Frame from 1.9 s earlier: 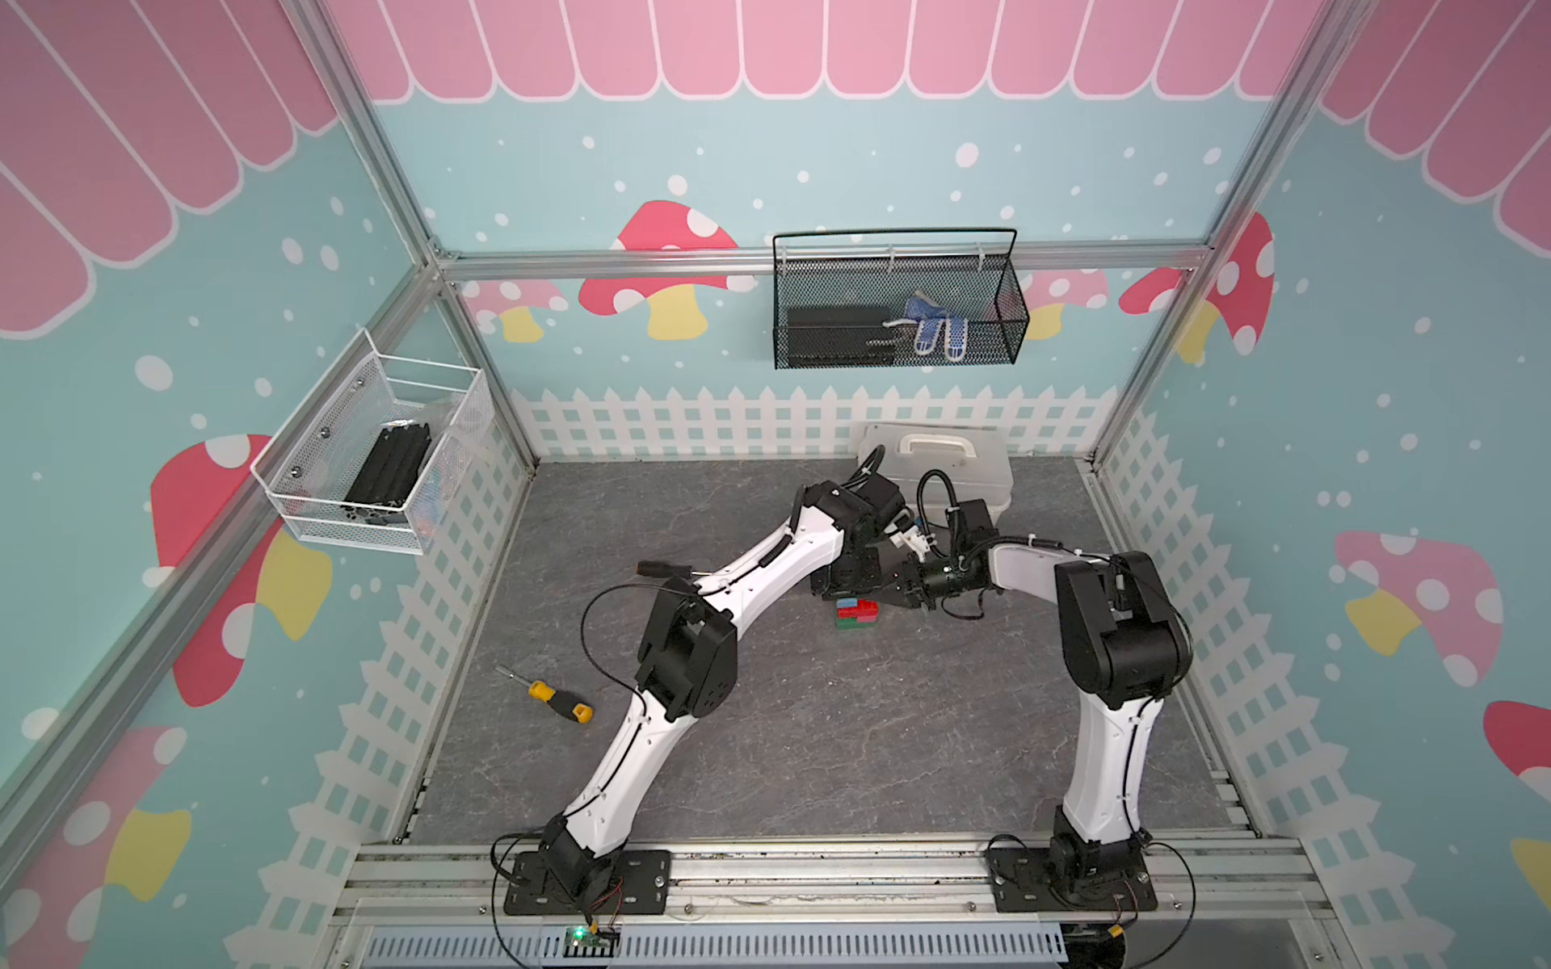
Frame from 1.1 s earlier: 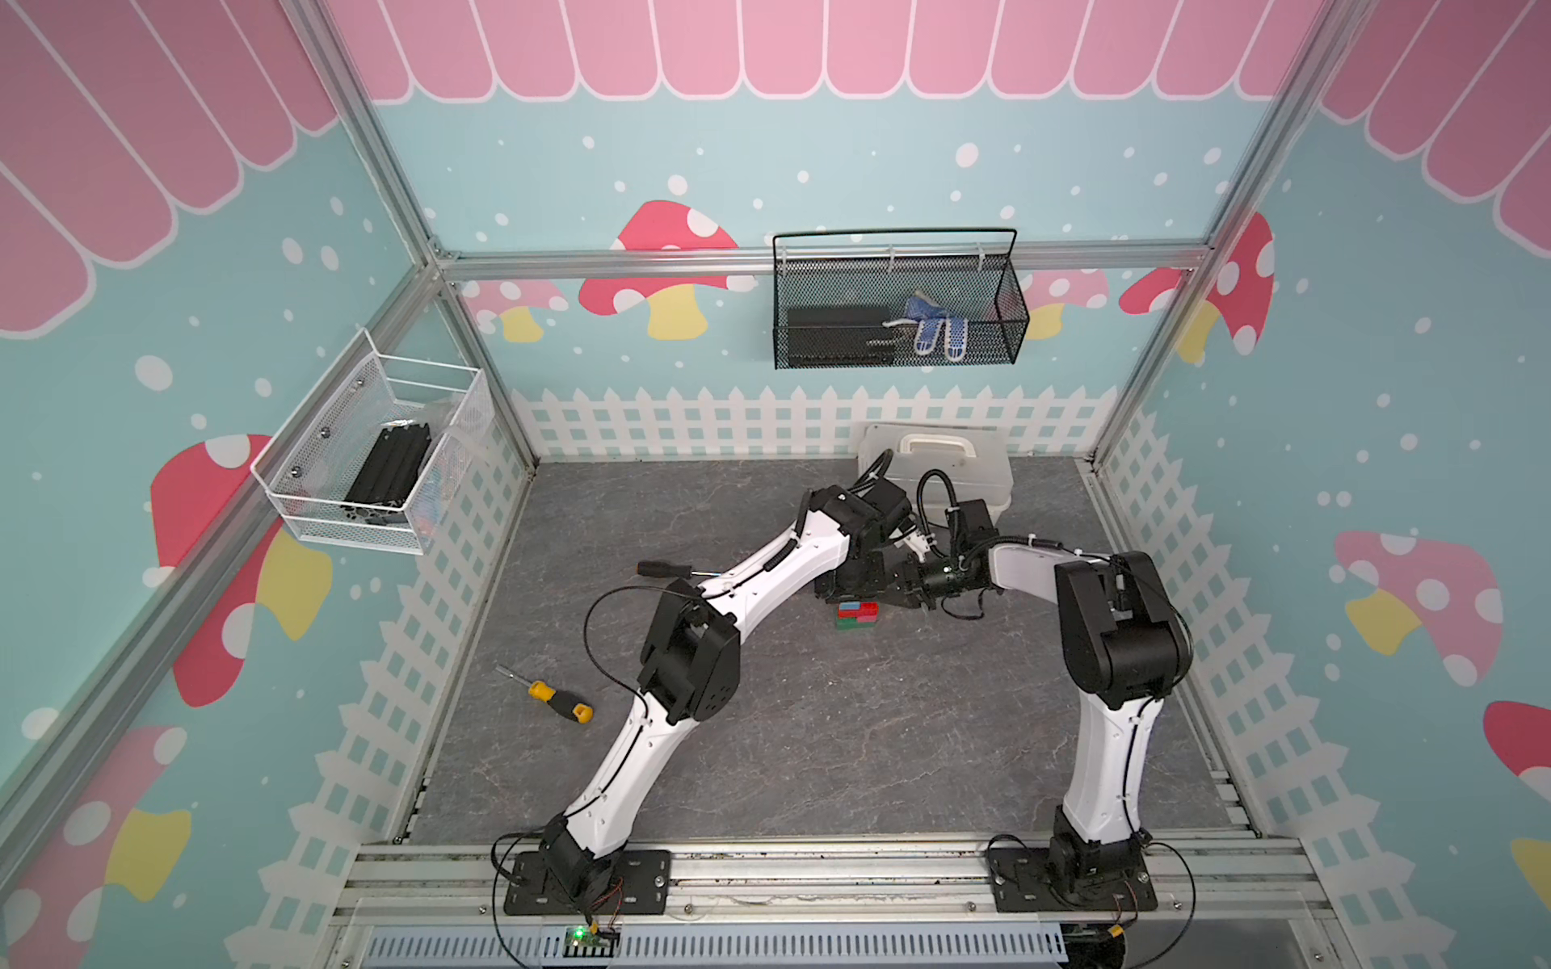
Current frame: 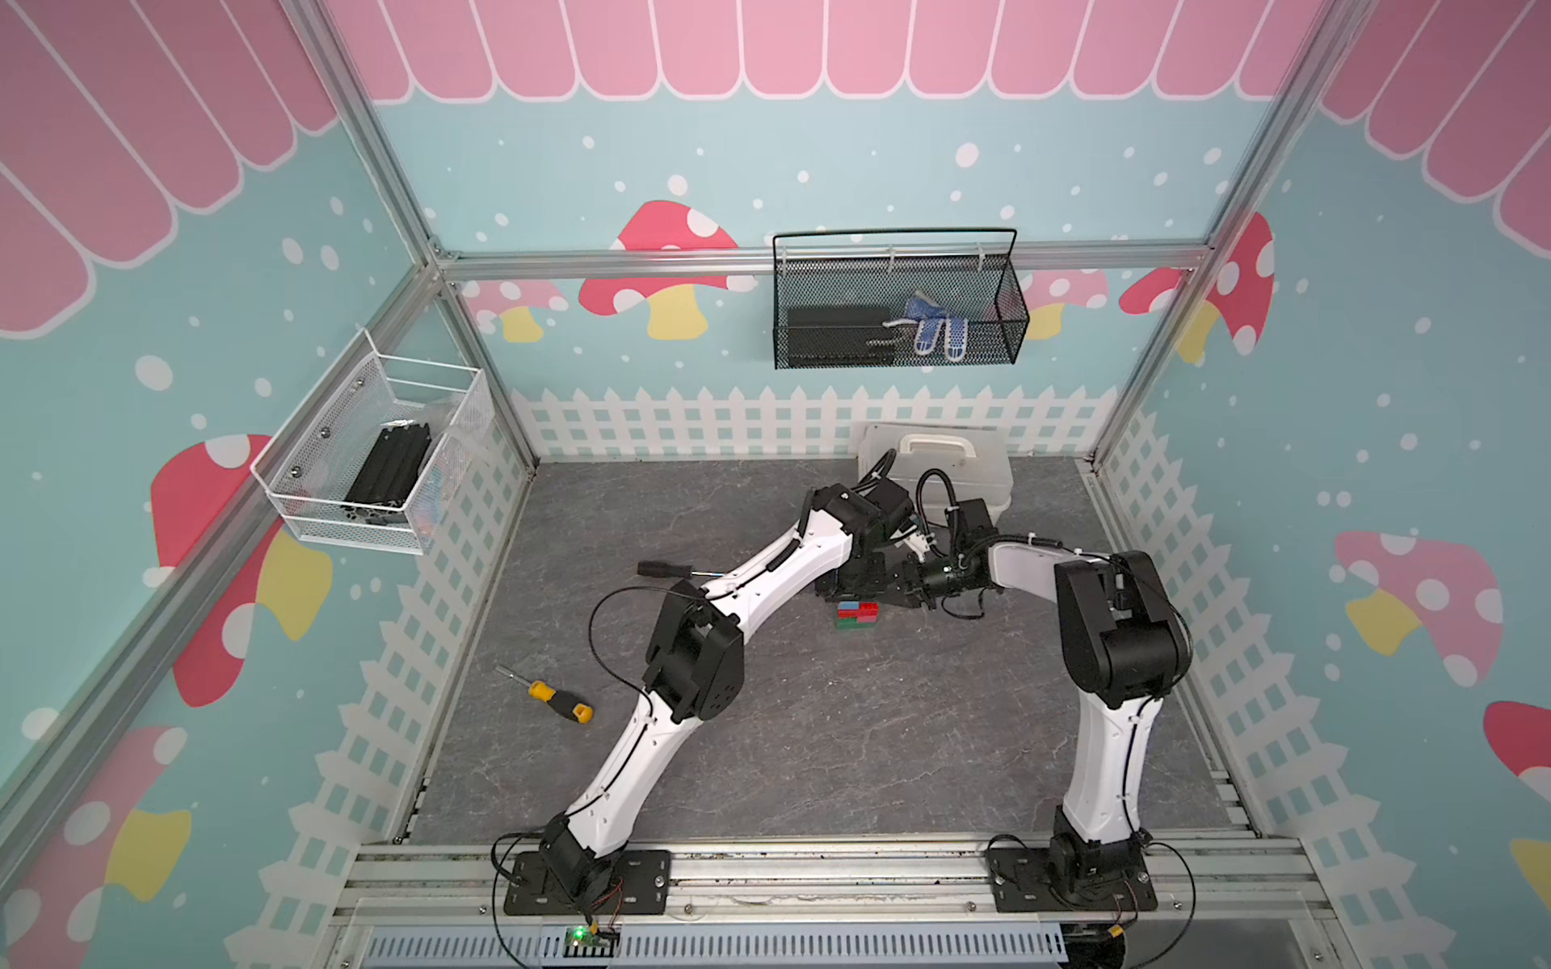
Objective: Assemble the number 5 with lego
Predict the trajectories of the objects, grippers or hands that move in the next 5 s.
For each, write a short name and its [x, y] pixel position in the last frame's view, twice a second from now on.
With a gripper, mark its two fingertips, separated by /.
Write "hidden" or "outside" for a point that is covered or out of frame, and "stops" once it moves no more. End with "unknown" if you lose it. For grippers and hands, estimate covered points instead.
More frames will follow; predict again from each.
robot's left gripper: [839, 598]/[856, 598] [839, 598]/[856, 597] [840, 599]/[856, 599] [838, 603]/[855, 602] [840, 603]/[857, 602] [839, 604]/[858, 602] [833, 603]/[862, 601] [825, 602]/[864, 599] [825, 597]/[866, 595] [853, 568]/[895, 563] [820, 561]/[863, 555]

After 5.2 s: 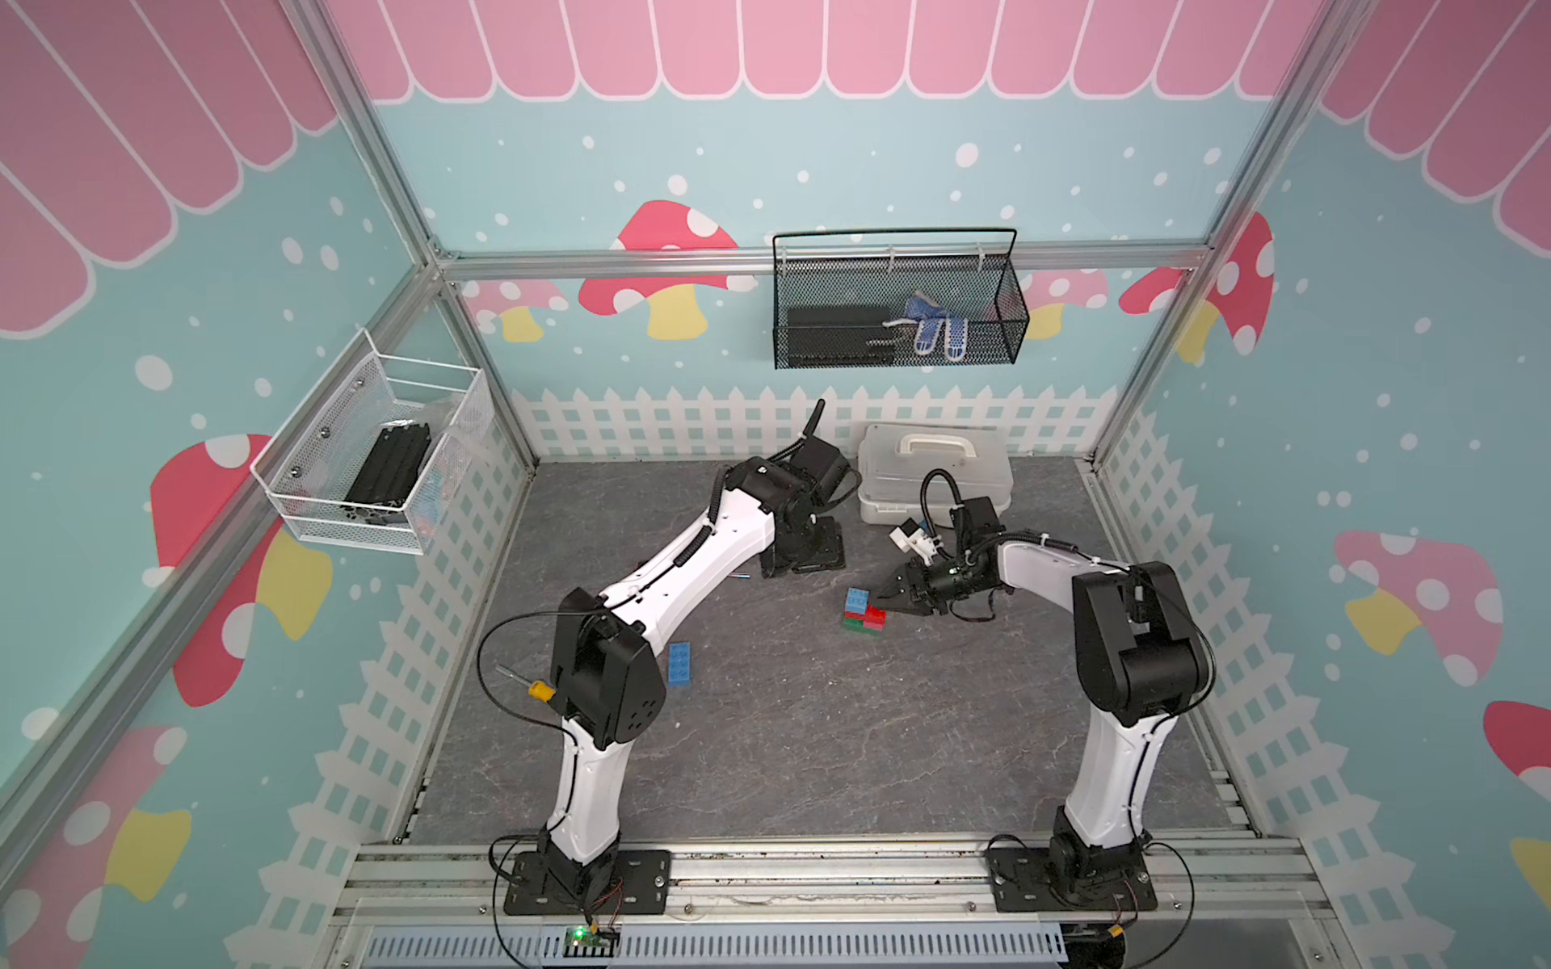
robot's left gripper: [788, 569]/[832, 563] [737, 599]/[783, 594] [663, 658]/[710, 651] [662, 656]/[704, 651] [670, 667]/[698, 667] [680, 675]/[697, 676] [716, 638]/[732, 643] [727, 611]/[743, 617] [733, 608]/[749, 614] [749, 602]/[765, 609] [787, 582]/[801, 593]
robot's right gripper: [870, 600]/[877, 605] [873, 587]/[884, 594] [884, 587]/[900, 595] [890, 596]/[907, 604] [901, 605]/[919, 613] [907, 645]/[926, 654] [915, 658]/[937, 665] [884, 649]/[907, 652] [876, 624]/[900, 626] [875, 614]/[899, 615] [882, 611]/[907, 614]

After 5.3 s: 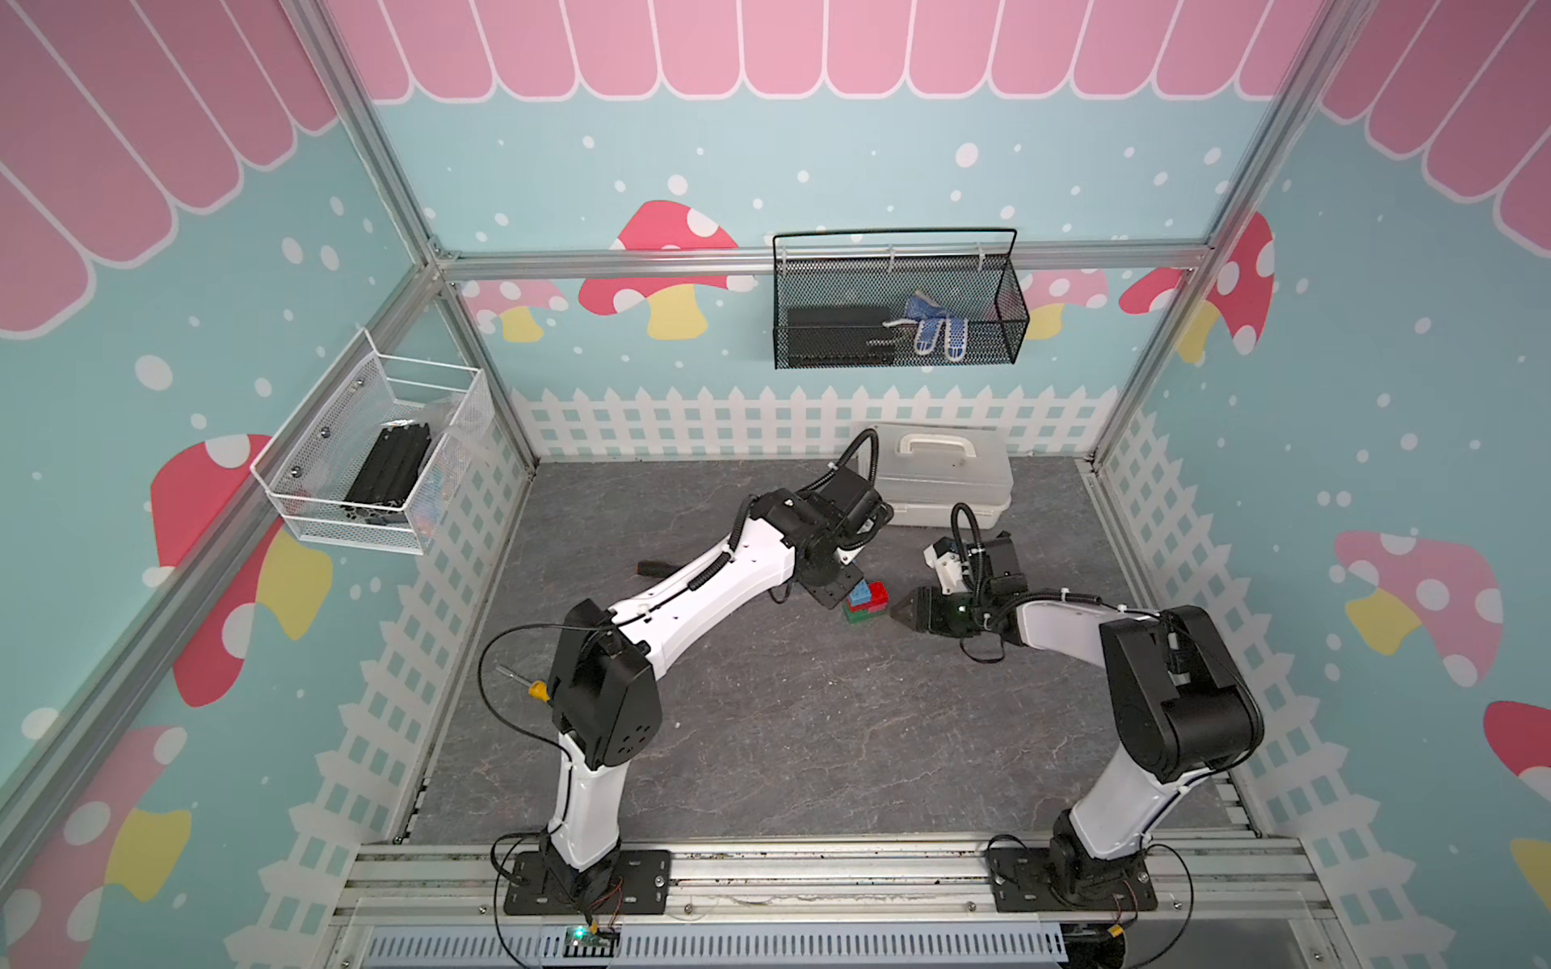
red and green lego stack: [868, 603] [866, 603] [865, 603] [865, 603] [865, 603] [865, 603] [863, 604] [851, 609] [839, 614] stops
small square blue lego brick: [858, 594] hidden hidden [858, 594] [858, 594] [858, 592] [855, 592] [842, 598] [829, 604] stops
robot's left gripper: [822, 574]/[834, 587] [861, 577]/[870, 590] [859, 585]/[866, 600] [860, 574]/[865, 589] [855, 574]/[860, 589] [852, 576]/[857, 590] [848, 549]/[854, 564] [825, 564]/[832, 579] [818, 580]/[825, 594] [824, 588]/[832, 603] [827, 595]/[834, 610]
robot's right gripper: [892, 612]/[914, 617] [907, 586]/[923, 593] [898, 586]/[912, 596] [896, 585]/[909, 595] [892, 583]/[905, 594] [885, 579]/[898, 590] [868, 583]/[879, 594] [844, 591]/[856, 601] [842, 595]/[852, 604] stops

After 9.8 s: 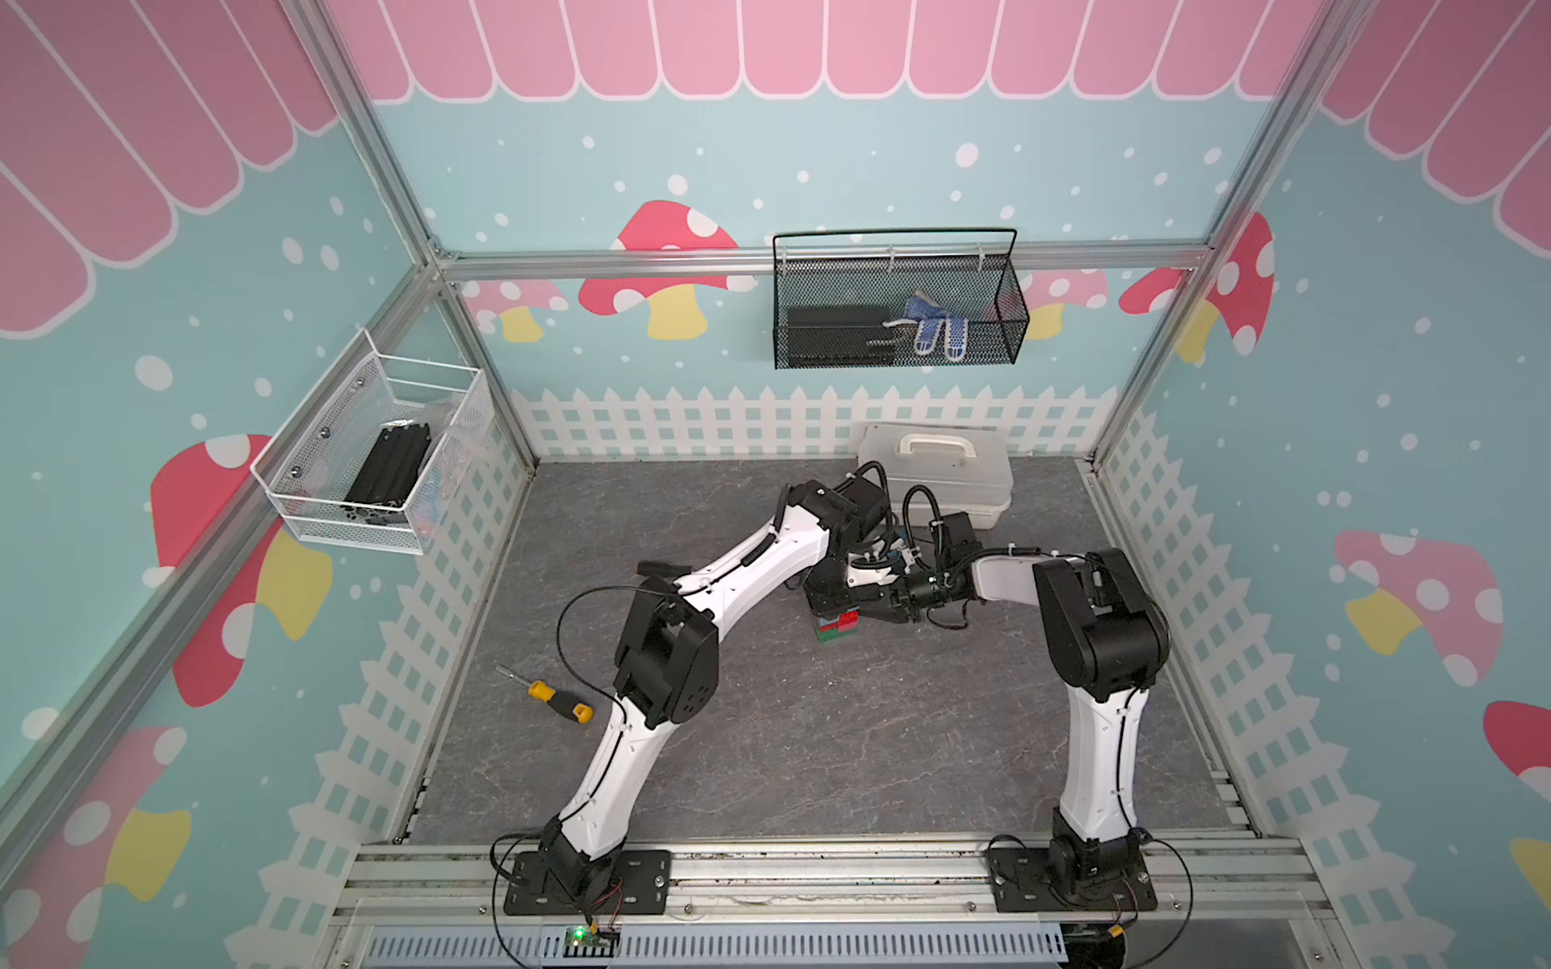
robot's left gripper: [825, 600]/[831, 615] [825, 595]/[834, 619] [825, 588]/[837, 618] [830, 578]/[842, 608] [829, 578]/[841, 608] [830, 572]/[843, 602] [830, 565]/[843, 595] [824, 558]/[838, 588] stops
robot's right gripper: [847, 603]/[853, 610] [847, 603]/[853, 611] [847, 604]/[853, 611] [847, 603]/[854, 612] [850, 603]/[857, 614] [853, 601]/[859, 612] [854, 599]/[858, 607] [855, 600]/[860, 610] [855, 598]/[860, 607] [857, 596]/[861, 603] [883, 597]/[892, 607]

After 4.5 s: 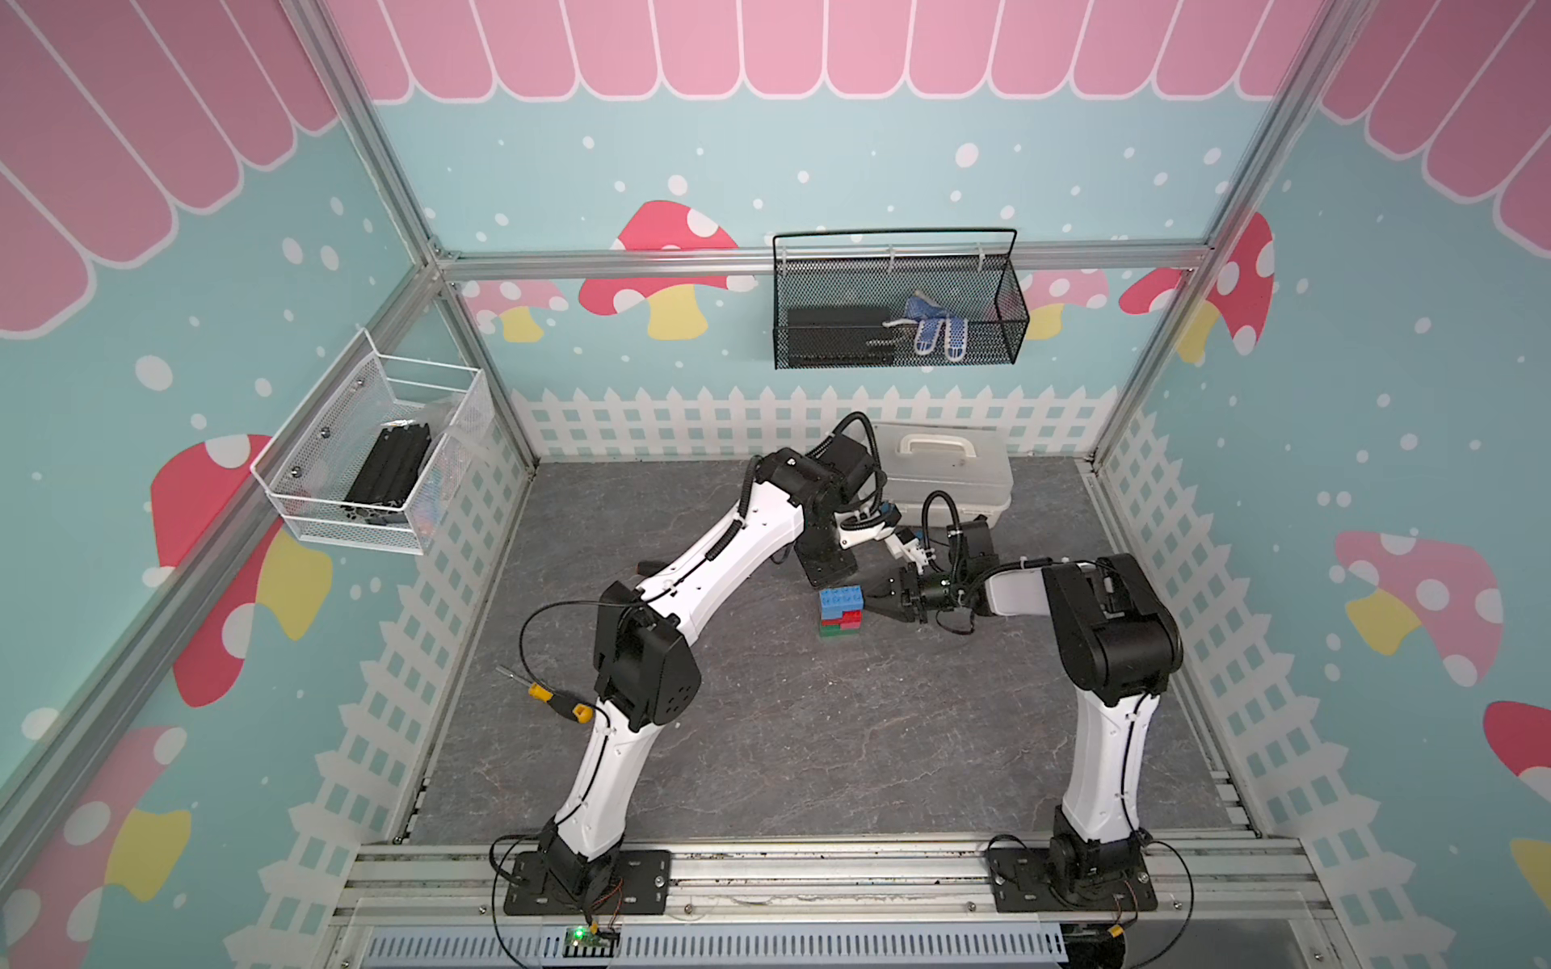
red and green lego stack: [838, 620] [838, 620] [838, 620] [838, 620] [837, 620] [826, 621] [805, 622] stops
small square blue lego brick: [829, 610] [829, 610] [829, 610] [829, 610] [827, 610] [816, 610] [795, 610] stops
long blue lego brick: [838, 598] [838, 598] [838, 598] [838, 598] [837, 598] [826, 598] [807, 598] stops
robot's left gripper: [821, 554]/[836, 584] [816, 551]/[831, 581] [780, 549]/[818, 591] [734, 575]/[790, 598] [719, 605]/[776, 618] [714, 611]/[771, 623] [718, 628]/[773, 641] [738, 647]/[789, 667] [762, 646]/[813, 662] [771, 625]/[825, 636] [772, 621]/[826, 630]
robot's right gripper: [857, 596]/[861, 603] [883, 597]/[892, 607] [877, 639]/[900, 635] [896, 646]/[922, 648] [871, 611]/[894, 614] [844, 620]/[867, 621] [827, 622]/[850, 623] [857, 644]/[882, 645] [905, 636]/[931, 640] [919, 635]/[945, 639] [928, 633]/[955, 637]

